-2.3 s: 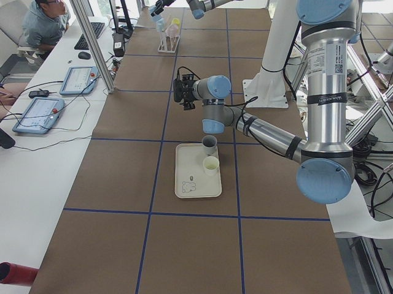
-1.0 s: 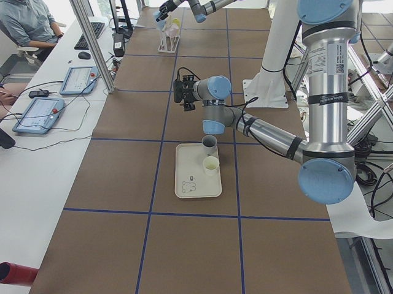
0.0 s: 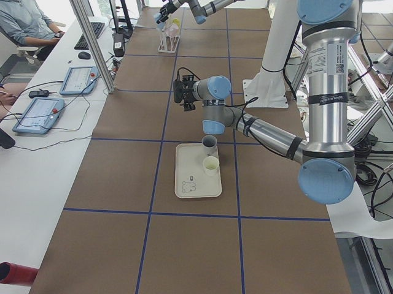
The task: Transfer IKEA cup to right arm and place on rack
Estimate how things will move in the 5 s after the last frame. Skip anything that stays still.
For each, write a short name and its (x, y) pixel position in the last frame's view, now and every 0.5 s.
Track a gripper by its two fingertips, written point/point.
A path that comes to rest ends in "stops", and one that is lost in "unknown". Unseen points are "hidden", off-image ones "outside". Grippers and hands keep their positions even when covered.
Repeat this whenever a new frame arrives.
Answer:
robot's left gripper: (181, 104)/(181, 85) (181, 104)/(181, 85) (181, 104)/(181, 85) (182, 106)/(181, 87) (175, 127)/(178, 108) (182, 162)/(188, 144) (195, 180)/(200, 163) (203, 179)/(209, 163) (204, 177)/(210, 162) (203, 179)/(209, 165) (207, 176)/(210, 169)
robot's right gripper: (157, 23)/(157, 18) (157, 23)/(157, 18) (158, 23)/(157, 16) (157, 17)/(156, 11) (161, 10)/(160, 5) (167, 10)/(166, 8) (169, 16)/(168, 16) stops

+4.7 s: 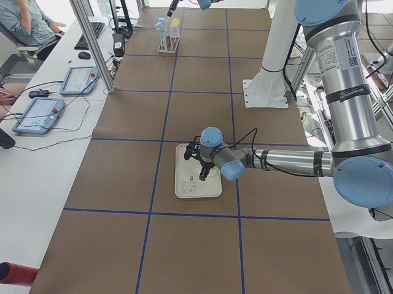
pale yellow cup: (211, 166) (211, 166) (211, 166) (212, 164) (200, 153) (177, 134) (154, 116) (151, 91) (158, 63) (161, 54) (160, 50)
robot's left gripper: (204, 178)/(210, 166) (208, 174)/(210, 169) (210, 173)/(211, 170) (213, 170)/(213, 170) (199, 167)/(199, 167) (165, 148)/(165, 148) (153, 124)/(153, 123) (157, 92)/(157, 91) (165, 70)/(165, 69) (168, 60)/(168, 60) (167, 56)/(167, 55)
robot's right gripper: (169, 17)/(168, 16) (169, 16)/(168, 16) (169, 16)/(168, 16) (169, 16)/(168, 16) (170, 16)/(169, 16) (170, 16)/(170, 17) (170, 20)/(170, 21) (168, 20)/(170, 23) (166, 19)/(169, 25) (169, 23)/(172, 31) (171, 24)/(173, 34)

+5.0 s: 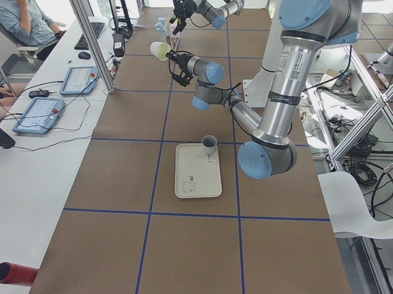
pale yellow cup: (160, 50) (161, 48) (162, 47) (166, 46) (169, 44) (172, 42) (172, 42) (173, 41) (171, 39) (169, 36) (164, 31)
robot's left gripper: (167, 55)/(167, 55) (168, 54)/(168, 54) (169, 50)/(169, 50) (174, 49)/(174, 49) (177, 48)/(177, 48) (179, 46)/(179, 46) (180, 46)/(179, 46) (180, 44)/(179, 44) (181, 44)/(179, 43) (187, 47)/(176, 41) (186, 51)/(177, 42)
robot's right gripper: (171, 24)/(173, 34) (171, 25)/(174, 37) (169, 31)/(172, 44) (168, 32)/(172, 46) (168, 33)/(171, 46) (168, 33)/(171, 47) (167, 33)/(171, 47) (167, 34)/(171, 47) (166, 36)/(169, 46) (165, 34)/(168, 44) (156, 24)/(159, 34)

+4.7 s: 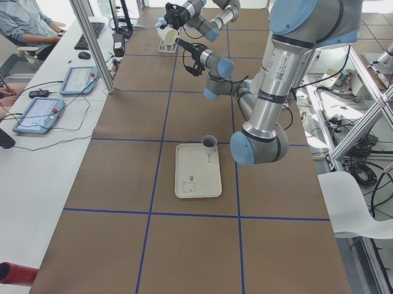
pale yellow cup: (168, 34) (161, 29) (162, 23) (165, 17) (167, 11) (169, 15) (171, 18) (172, 21) (172, 21) (170, 21) (168, 21)
robot's left gripper: (187, 47)/(176, 40) (185, 60)/(178, 48) (187, 77)/(183, 62) (188, 90)/(184, 73) (189, 98)/(186, 81) stops
robot's right gripper: (161, 30)/(164, 40) (154, 23)/(157, 33) (152, 22)/(154, 27) (158, 15)/(159, 15) (164, 16)/(164, 12) (169, 21)/(169, 16) (171, 21)/(171, 15) (171, 24)/(172, 18) (171, 25)/(172, 19) (169, 25)/(169, 19) (167, 25)/(167, 18)

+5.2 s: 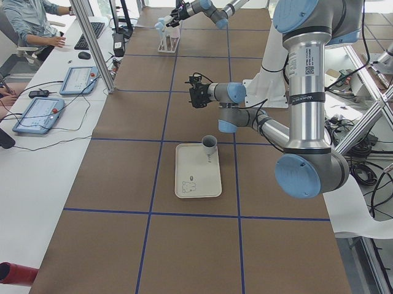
pale yellow cup: (168, 21) (168, 23) (169, 26) (169, 26) (170, 27) (170, 29) (171, 31) (172, 33) stops
robot's left gripper: (190, 100)/(186, 83) (190, 101)/(186, 83) (190, 101)/(186, 83) (190, 101)/(186, 83) (190, 101)/(186, 83) (190, 101)/(186, 84) (190, 101)/(186, 84) (190, 104)/(187, 87) (193, 122)/(192, 105) (204, 144)/(204, 127) (208, 154)/(209, 139)
robot's right gripper: (166, 26)/(167, 19) (167, 28)/(167, 21) (168, 30)/(168, 24) (168, 31)/(168, 24) (169, 31)/(169, 25) (169, 32)/(169, 26) (171, 34)/(170, 25) (172, 30)/(171, 22) (176, 26)/(175, 19) (179, 27)/(178, 22) (180, 27)/(178, 23)

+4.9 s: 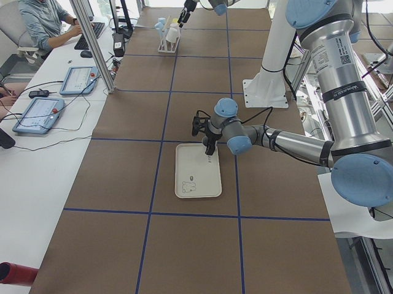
grey cup: (209, 145) (209, 145) (209, 144) (209, 142) (199, 131) (180, 112) (162, 93) (160, 75) (164, 65) (168, 58) (174, 51)
robot's left gripper: (207, 152)/(208, 137) (210, 157)/(211, 142) (210, 156)/(211, 146) (211, 150)/(211, 149) (198, 138)/(198, 137) (171, 119)/(170, 119) (161, 100)/(161, 99) (166, 81)/(166, 80) (168, 73)/(167, 73) (174, 63)/(174, 63) (180, 56)/(180, 56)
robot's right gripper: (180, 27)/(178, 23) (180, 28)/(179, 24) (180, 28)/(178, 24) (180, 28)/(178, 24) (179, 27)/(177, 24) (176, 29)/(176, 28) (172, 34)/(174, 38) (173, 35)/(176, 43) (175, 33)/(177, 43) (174, 31)/(177, 42) (175, 30)/(178, 42)

